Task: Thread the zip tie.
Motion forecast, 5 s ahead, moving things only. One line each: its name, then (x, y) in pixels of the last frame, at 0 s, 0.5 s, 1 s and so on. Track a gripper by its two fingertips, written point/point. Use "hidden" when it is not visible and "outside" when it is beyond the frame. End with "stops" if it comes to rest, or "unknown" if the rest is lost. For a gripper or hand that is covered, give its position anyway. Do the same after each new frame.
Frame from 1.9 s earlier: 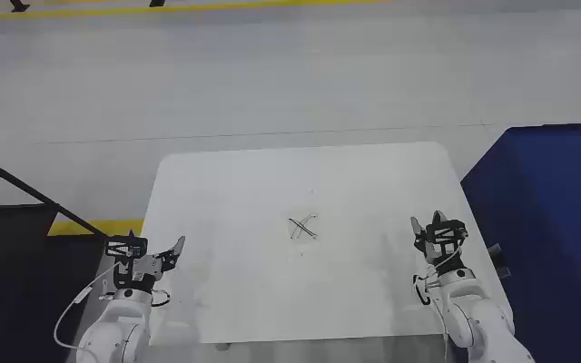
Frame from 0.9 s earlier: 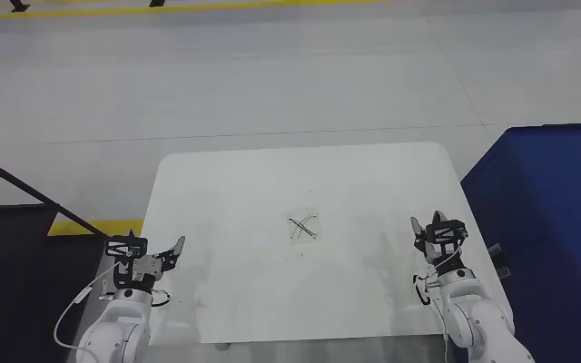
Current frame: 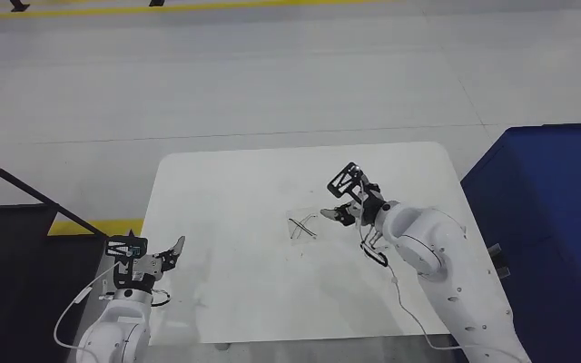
robot's right gripper: (320, 215)/(358, 176) (305, 226)/(331, 191) (292, 229)/(318, 200) (291, 244)/(312, 221) (297, 232)/(306, 223) (297, 232)/(304, 226) (296, 228)/(300, 223) (293, 232)/(301, 224) (296, 227)/(296, 227) stops

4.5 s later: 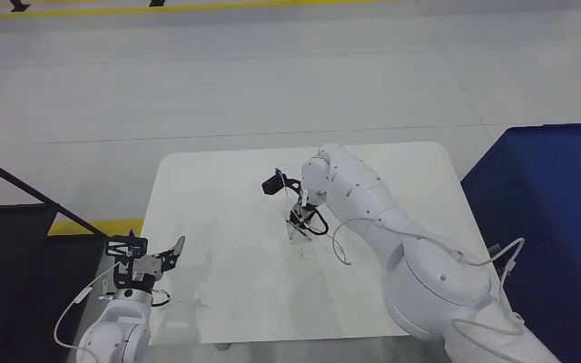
black zip tie: (299, 229) (299, 228) (299, 228) (297, 227) (290, 224) (284, 223) (280, 229) (276, 235) (270, 242) (268, 251) (269, 260)
robot's right gripper: (295, 227)/(295, 227) (293, 230)/(297, 226) (294, 230)/(296, 228) (296, 229)/(296, 228) (297, 226)/(298, 226) (280, 219)/(280, 219) (272, 235)/(273, 234) (273, 235)/(273, 234) (260, 245)/(260, 245) (263, 246)/(263, 246) (261, 259)/(261, 260)

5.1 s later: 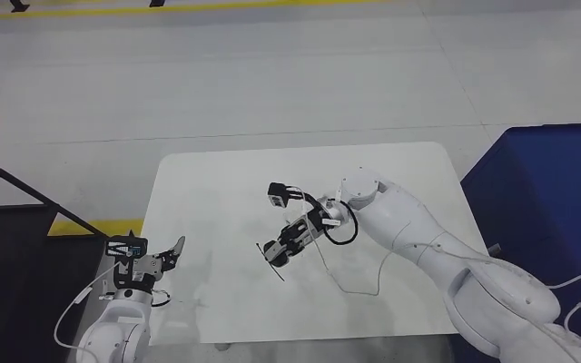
black zip tie: (270, 262) (272, 268) (275, 274) (320, 294) (323, 293) (323, 294) (321, 298) (316, 308) (313, 316) (309, 320) (305, 320)
robot's left gripper: (129, 233)/(187, 238) (129, 233)/(187, 238) (129, 233)/(187, 238) (129, 233)/(187, 238) (173, 248)/(218, 269) (204, 281)/(226, 295) (246, 296)/(238, 301) (260, 299)/(261, 303) (288, 305)/(300, 310) (293, 303)/(299, 306) (294, 306)/(296, 307)
robot's right gripper: (265, 260)/(265, 260) (265, 260)/(265, 260) (270, 273)/(270, 273) (313, 292)/(313, 292) (317, 291)/(317, 291) (317, 291)/(317, 291) (315, 296)/(315, 296) (311, 307)/(311, 307) (307, 313)/(307, 313) (302, 317)/(302, 317) (298, 319)/(298, 319)

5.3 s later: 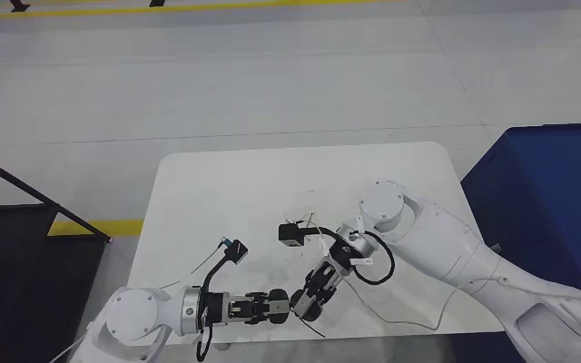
black zip tie: (302, 319) (297, 325) (283, 257) (290, 263) (294, 267) (294, 268) (299, 267) (307, 261) (316, 254) (324, 258) (330, 278)
robot's left gripper: (293, 305)/(293, 306) (288, 309)/(288, 309) (267, 249)/(267, 249) (280, 257)/(280, 257) (279, 259)/(280, 259) (281, 261)/(281, 261) (281, 260)/(281, 260) (265, 258)/(274, 255) (251, 255)/(258, 249) stops
robot's right gripper: (296, 317)/(296, 317) (293, 299)/(305, 307) (331, 246)/(307, 273) (308, 250)/(295, 269) (284, 261)/(285, 264) (285, 265)/(285, 268) (283, 269)/(283, 269) (287, 263)/(287, 264) (290, 264)/(290, 264) (311, 251)/(311, 251) (296, 244)/(296, 243)

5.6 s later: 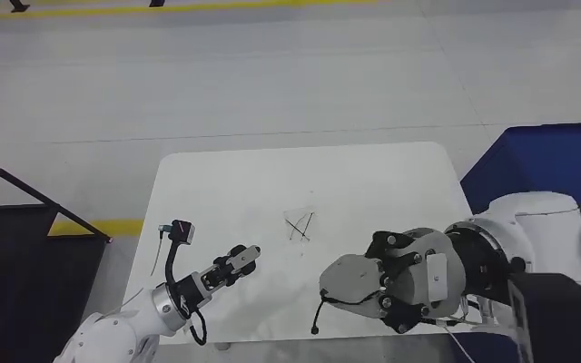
black zip tie: (338, 301) (339, 219) (309, 232) (362, 282) (337, 282) (328, 284) (350, 291) (378, 298) (405, 305) (408, 303) (406, 298)
robot's right gripper: (321, 304)/(321, 303) (314, 230)/(314, 229) (283, 240)/(283, 239) (358, 305)/(358, 305) (312, 286)/(313, 285) (314, 298)/(314, 296) (422, 348)/(424, 348) (355, 306)/(356, 307) (394, 320)/(395, 320) (375, 322)/(376, 321) (348, 324)/(349, 323)

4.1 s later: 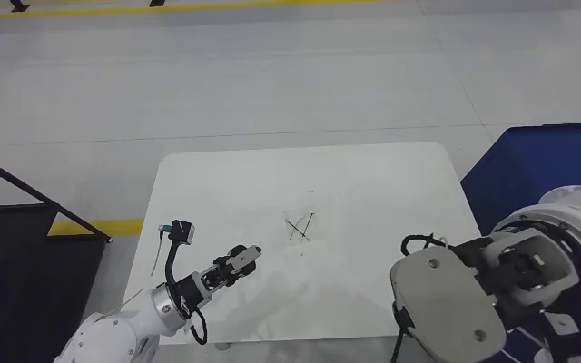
black zip tie: (410, 307) (408, 302) (405, 297) (387, 289) (359, 279) (355, 235) (398, 168) (433, 168) stops
robot's left gripper: (251, 255)/(258, 249) (251, 254)/(258, 249) (251, 255)/(258, 249) (251, 255)/(258, 249) (251, 255)/(258, 249) (251, 255)/(258, 249) (251, 254)/(258, 249) (251, 255)/(258, 249) (296, 217)/(327, 212) (299, 212)/(339, 209) (298, 192)/(347, 196)
robot's right gripper: (392, 324)/(394, 323) (360, 313)/(361, 312) (349, 323)/(349, 322) (368, 299)/(369, 299) (348, 292)/(349, 291) (302, 248)/(302, 248) (402, 166)/(403, 165) (422, 166)/(422, 165) stops

